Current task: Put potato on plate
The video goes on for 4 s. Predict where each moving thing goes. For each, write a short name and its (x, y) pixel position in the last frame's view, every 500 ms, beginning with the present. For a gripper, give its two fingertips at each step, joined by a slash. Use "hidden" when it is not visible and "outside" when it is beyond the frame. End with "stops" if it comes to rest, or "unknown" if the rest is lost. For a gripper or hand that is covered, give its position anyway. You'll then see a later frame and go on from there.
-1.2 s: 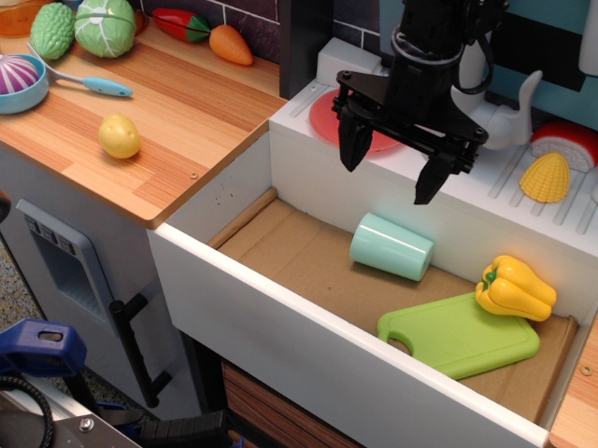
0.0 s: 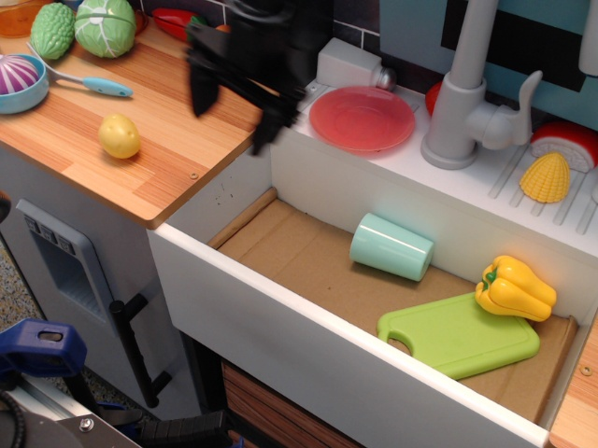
yellow potato: (120, 136) (120, 136) (120, 136) (120, 136) (116, 135) (111, 133) (154, 117) (264, 86) (319, 78)
black robot gripper: (198, 116)/(256, 153) (100, 75)/(159, 109) (76, 83)/(135, 110) (81, 106)/(139, 127) (84, 120)/(137, 137) (85, 131)/(131, 144) (132, 120)/(173, 136) (246, 83)/(281, 109) (301, 77)/(337, 102)

